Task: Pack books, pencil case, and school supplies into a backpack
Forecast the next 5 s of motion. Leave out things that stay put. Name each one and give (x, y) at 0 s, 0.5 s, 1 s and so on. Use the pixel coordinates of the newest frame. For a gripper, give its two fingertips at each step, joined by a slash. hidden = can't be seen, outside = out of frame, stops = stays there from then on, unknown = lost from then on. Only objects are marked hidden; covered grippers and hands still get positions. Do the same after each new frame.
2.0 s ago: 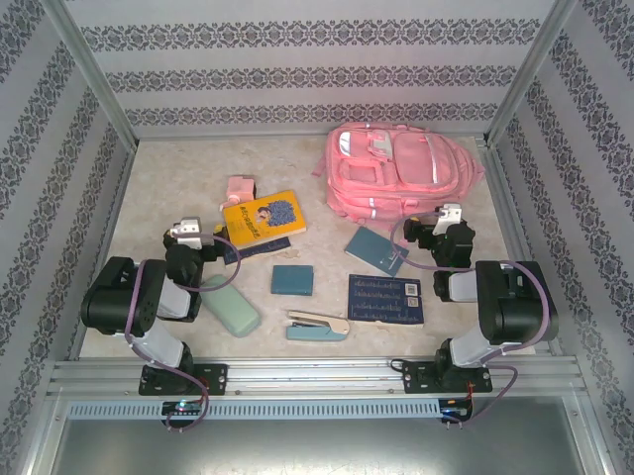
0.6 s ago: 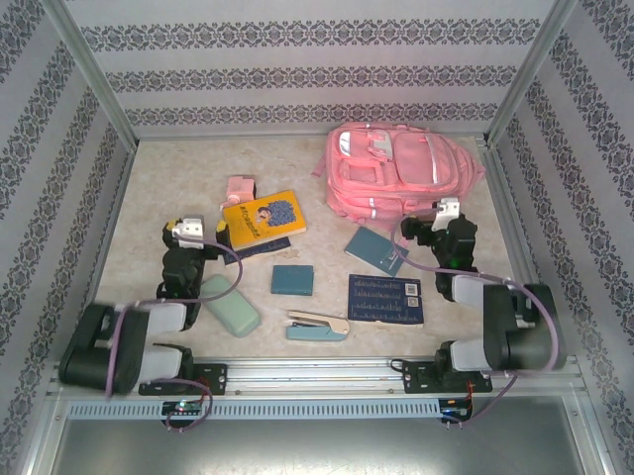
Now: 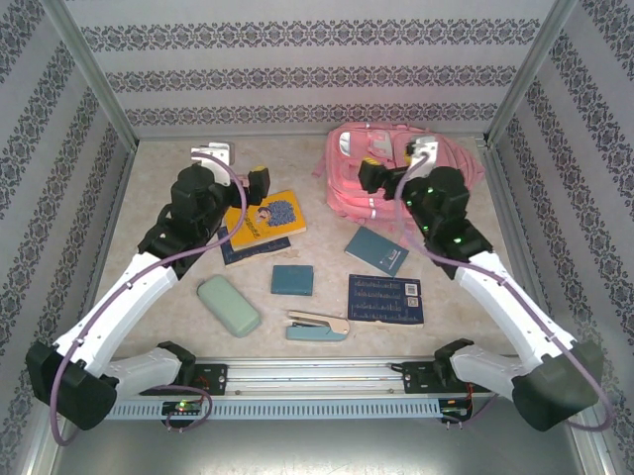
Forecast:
pink backpack: (399, 172) (399, 172) (399, 172) (396, 171) (390, 169) (388, 168) (387, 167) (367, 172) (362, 174) stops
robot's left gripper: (225, 163)/(265, 168) (253, 195)/(282, 190) (261, 209)/(289, 202) (265, 207)/(292, 201) (277, 208)/(305, 199) (326, 206)/(349, 195) (326, 179)/(351, 168) (300, 156)/(328, 143) (264, 182)/(289, 166) (322, 215)/(338, 200) (340, 212)/(349, 203)
robot's right gripper: (366, 157)/(402, 151) (400, 149)/(432, 162) (462, 169)/(477, 193) (462, 176)/(463, 180) (454, 172)/(454, 173) (436, 158)/(436, 158) (401, 178)/(402, 178) (334, 195)/(339, 201) (316, 182)/(334, 197) (407, 181)/(417, 200) (418, 189)/(425, 207)

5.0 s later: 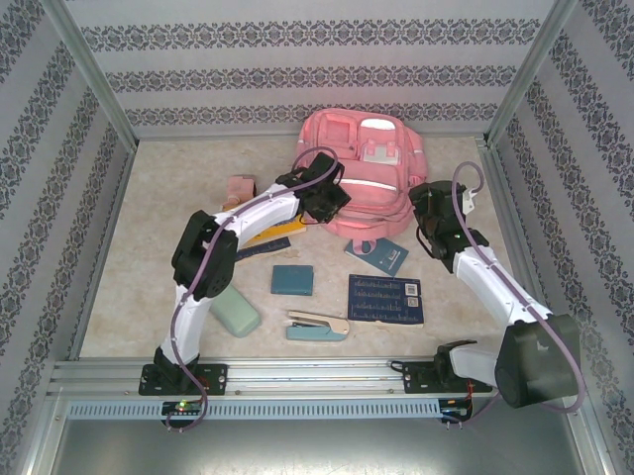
pink backpack: (361, 174) (362, 173) (359, 163) (342, 207) (339, 212) (341, 210) (341, 205) (337, 205) (333, 209) stops
robot's left gripper: (340, 212)/(349, 202) (343, 209)/(344, 209) (335, 161)/(335, 161) (305, 219)/(305, 219) (301, 229)/(302, 229) (302, 226)/(302, 226) (299, 198)/(310, 200) (257, 188)/(278, 188) (251, 220)/(271, 219) (257, 240)/(275, 239) (258, 244)/(275, 244)
robot's right gripper: (418, 189)/(425, 207) (420, 187)/(427, 205) (402, 168)/(416, 179) (398, 171)/(415, 181) (341, 187)/(356, 190) (326, 202)/(329, 203) (333, 182)/(333, 182) (318, 162)/(319, 163) (280, 178)/(297, 181) (334, 194)/(349, 195) (300, 225)/(311, 223)

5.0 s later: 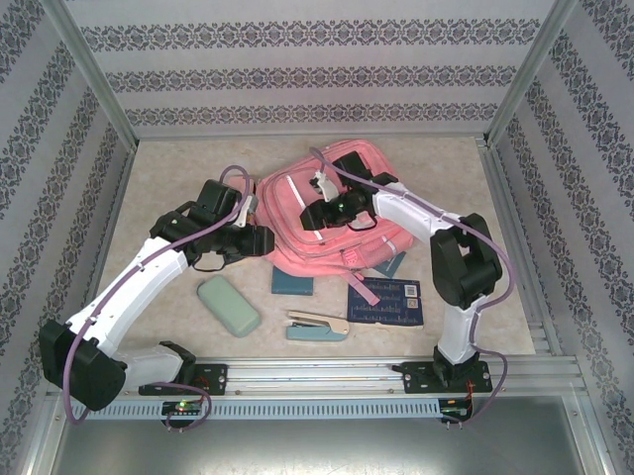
robot's left gripper: (258, 244)/(275, 244) (258, 247)/(275, 247) (258, 247)/(275, 246) (258, 249)/(275, 248) (270, 251)/(287, 252) (297, 255)/(313, 258) (315, 257)/(329, 261) (317, 262)/(329, 266) (321, 261)/(323, 261) (304, 255)/(305, 255) (300, 251)/(304, 252)
robot's right gripper: (300, 225)/(312, 223) (302, 226)/(313, 223) (296, 226)/(307, 224) (299, 234)/(304, 233) (302, 209)/(302, 209) (309, 179)/(310, 179) (307, 175)/(308, 175) (306, 176)/(306, 176) (305, 179)/(305, 179) (305, 183)/(305, 183) (305, 190)/(306, 191)

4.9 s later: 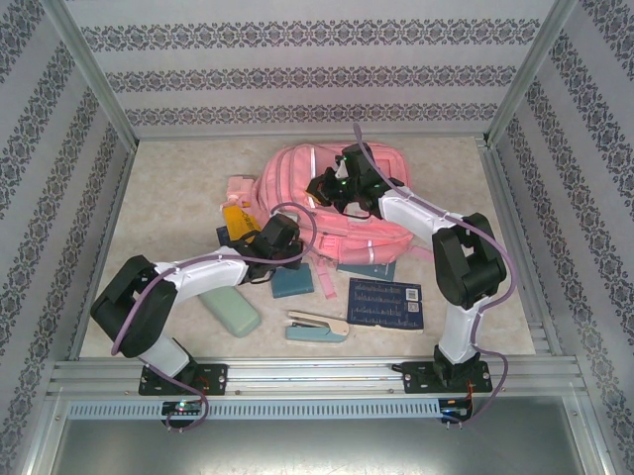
pink backpack: (333, 203) (334, 203) (338, 203) (342, 203) (342, 203) (342, 203) (342, 203) (343, 204) (344, 209) (349, 210) (355, 210)
robot's left gripper: (299, 249)/(299, 249) (311, 268)/(324, 271) (314, 252)/(330, 255) (317, 257)/(333, 260) (325, 261)/(330, 263) (326, 262)/(326, 262) (326, 263)/(327, 263) (313, 251)/(313, 251) (289, 244)/(290, 244) (289, 234)/(289, 234) (315, 252)/(315, 252)
robot's right gripper: (306, 189)/(306, 190) (304, 194)/(304, 195) (306, 199)/(306, 199) (307, 202)/(307, 202) (307, 202)/(307, 202) (307, 202)/(307, 203) (307, 202)/(307, 203) (307, 204)/(308, 204) (307, 204)/(307, 204) (323, 188)/(335, 195) (349, 242)/(355, 253)

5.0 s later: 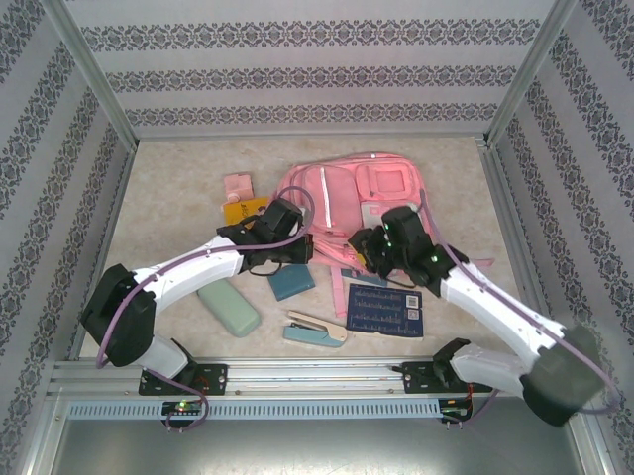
pink backpack: (355, 210) (359, 209) (358, 205) (360, 202) (359, 202) (350, 201) (335, 196) stops
robot's left gripper: (314, 251)/(314, 251) (326, 252)/(326, 252) (325, 252)/(325, 252) (315, 244)/(315, 244) (295, 231)/(295, 231) (286, 230)/(286, 230) (302, 246)/(302, 246) (326, 244)/(326, 244) (327, 244)/(327, 244) (326, 244)/(326, 244) (319, 248)/(319, 248)
robot's right gripper: (349, 241)/(355, 251) (341, 239)/(346, 260) (341, 241)/(342, 243) (349, 239)/(350, 240) (351, 231)/(352, 232) (352, 220)/(353, 221) (351, 198)/(366, 209) (355, 215)/(365, 231) (343, 225)/(348, 241) (345, 231)/(346, 232) (353, 231)/(354, 232)

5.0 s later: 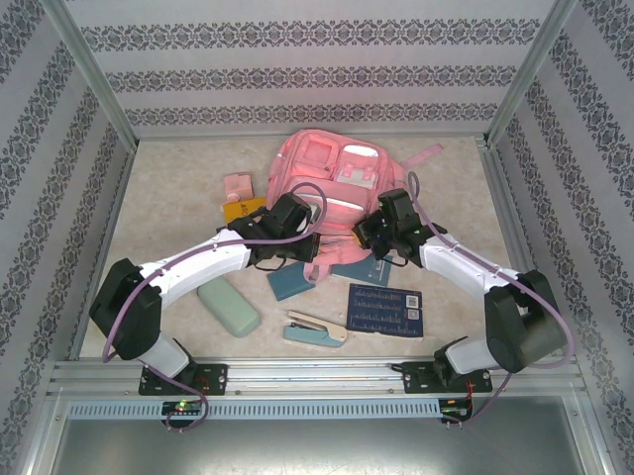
robot's left gripper: (318, 248)/(319, 248) (318, 252)/(318, 252) (318, 253)/(321, 254) (320, 256)/(323, 257) (314, 253)/(314, 253) (299, 247)/(299, 247) (294, 249)/(295, 249) (319, 256)/(319, 256) (330, 257)/(330, 257) stops
robot's right gripper: (353, 231)/(354, 232) (351, 229)/(351, 230) (350, 231)/(350, 232) (350, 231)/(350, 232) (349, 232)/(349, 233) (348, 231)/(349, 231) (357, 226)/(357, 226) (366, 209)/(379, 223) (342, 235)/(352, 250) (337, 242)/(340, 248) (336, 247)/(336, 248)

